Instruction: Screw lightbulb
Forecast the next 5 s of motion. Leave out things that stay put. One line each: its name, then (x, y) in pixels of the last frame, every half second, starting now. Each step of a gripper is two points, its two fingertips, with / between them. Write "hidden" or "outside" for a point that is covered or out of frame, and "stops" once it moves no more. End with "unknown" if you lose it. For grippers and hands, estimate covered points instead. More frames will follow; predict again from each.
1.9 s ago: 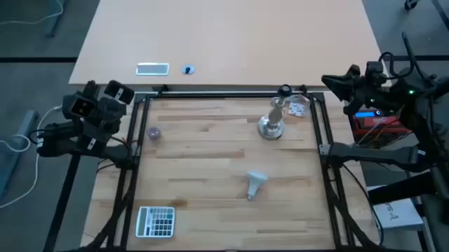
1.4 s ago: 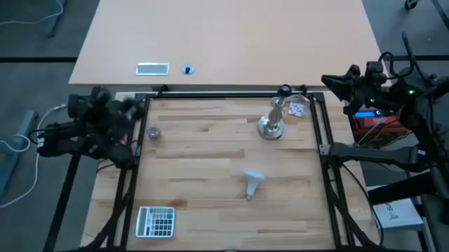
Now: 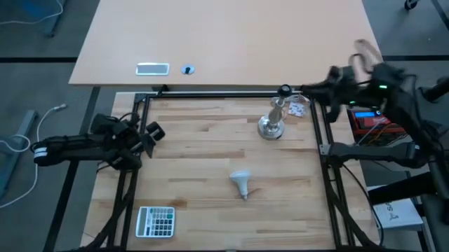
white lightbulb: (241, 182) (243, 182) (248, 182) (253, 183) (253, 183) (250, 182) (245, 182) (243, 182) (244, 182) (249, 182) (252, 182)
robot's left gripper: (151, 158)/(142, 164) (165, 157)/(159, 163) (184, 140)/(179, 145) (204, 158)/(198, 159) (225, 162)/(223, 161) (242, 160)/(239, 159) (240, 152)/(234, 153) (232, 147)/(223, 147) (247, 135)/(241, 135) (257, 126)/(255, 127) (240, 142)/(240, 144)
robot's right gripper: (300, 88)/(300, 87) (274, 111)/(274, 108) (288, 129)/(288, 127) (290, 137)/(290, 136) (287, 138)/(287, 137) (285, 140)/(286, 140) (285, 141)/(286, 140) (285, 140)/(286, 140) (285, 138)/(286, 138) (285, 138)/(286, 138) (291, 142)/(291, 141)

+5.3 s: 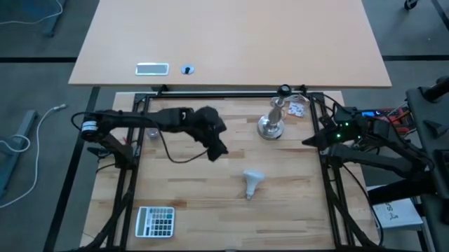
white lightbulb: (253, 183) (250, 182) (245, 182) (243, 182) (246, 182) (249, 182) (250, 182) (251, 181) (255, 176) (264, 161) (274, 141)
robot's left gripper: (226, 149)/(227, 153) (233, 165)/(236, 167) (246, 175)/(250, 175) (242, 186)/(247, 186) (244, 190)/(249, 190) (247, 187)/(258, 188) (246, 187)/(256, 188) (245, 189)/(251, 190) (252, 181)/(258, 182) (262, 174)/(268, 176) (273, 152)/(279, 156)
robot's right gripper: (302, 143)/(302, 143) (307, 143)/(307, 142) (308, 148)/(308, 147) (308, 147)/(308, 146) (308, 148)/(308, 146) (308, 148)/(308, 146) (308, 148)/(308, 146) (308, 148)/(308, 146) (308, 147)/(308, 146) (310, 147)/(310, 145) (318, 142)/(318, 141)

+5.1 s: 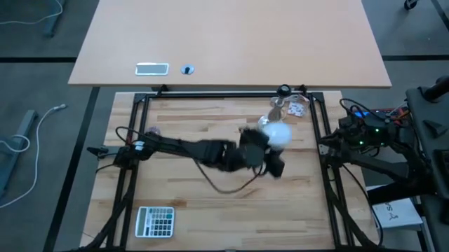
white lightbulb: (276, 137) (276, 90) (272, 65) (272, 64) (270, 62) (269, 62) (272, 66) (273, 68) (274, 71) (277, 74) (278, 75)
robot's left gripper: (276, 143)/(282, 147) (280, 91)/(286, 95) (279, 71)/(284, 75) (276, 74)/(280, 80) (273, 71)/(276, 77) (273, 71)/(276, 76) (275, 74)/(277, 81) (275, 75)/(277, 81) (277, 80)/(279, 87) (280, 81)/(282, 87) (281, 83)/(282, 89)
robot's right gripper: (318, 141)/(318, 140) (311, 136)/(311, 136) (299, 125)/(299, 125) (294, 107)/(295, 107) (286, 101)/(287, 101) (279, 106)/(280, 106) (277, 107)/(278, 107) (271, 108)/(272, 108) (269, 110)/(269, 110) (277, 105)/(277, 105) (278, 105)/(278, 105)

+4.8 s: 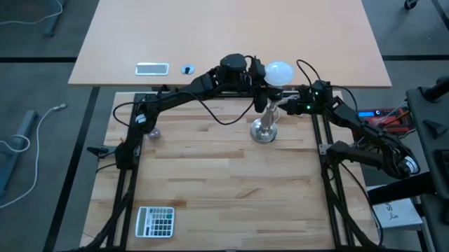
robot's right gripper: (278, 105)/(278, 105) (278, 105)/(278, 105) (282, 96)/(282, 96) (291, 79)/(292, 78) (288, 84)/(289, 76) (281, 90)/(282, 80) (273, 88)/(274, 79) (272, 87)/(273, 79) (274, 87)/(274, 80) (278, 88)/(279, 81) (278, 87)/(280, 80)

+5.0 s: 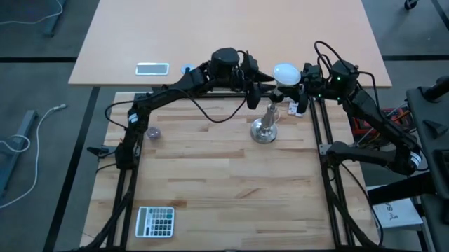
robot's left gripper: (274, 80)/(275, 86) (273, 75)/(276, 85) (271, 73)/(274, 81) (262, 57)/(266, 66) (271, 56)/(274, 63) (274, 68)/(277, 73) (274, 70)/(276, 75) (275, 70)/(277, 74) (275, 70)/(277, 74) (270, 61)/(272, 66) (268, 57)/(270, 63)
robot's right gripper: (278, 87)/(280, 80) (276, 87)/(278, 81) (276, 87)/(277, 80) (275, 89)/(277, 82) (274, 90)/(276, 83) (272, 90)/(274, 84) (273, 95)/(274, 86) (275, 93)/(277, 84) (277, 88)/(279, 81) stops

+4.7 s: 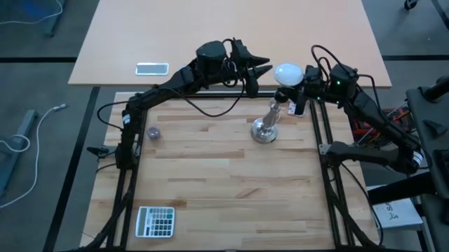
white lightbulb: (288, 76) (288, 76) (289, 76) (288, 75) (284, 73) (279, 71) (278, 71) (278, 70) (279, 76) (278, 72) (276, 64)
robot's left gripper: (269, 59)/(271, 64) (266, 58)/(269, 63) (264, 74)/(268, 82) (270, 82)/(274, 91) (271, 80)/(275, 88) (270, 74)/(274, 83) (276, 76)/(280, 84) (276, 78)/(279, 84) (278, 76)/(280, 82) (278, 77)/(278, 83) (277, 68)/(278, 74)
robot's right gripper: (279, 87)/(281, 81) (277, 86)/(280, 81) (276, 85)/(280, 81) (276, 85)/(279, 81) (274, 91)/(279, 84) (277, 89)/(280, 84) (277, 89)/(278, 87) (277, 88)/(278, 88) (287, 87)/(288, 87) (288, 91)/(289, 89) (282, 81)/(287, 73)

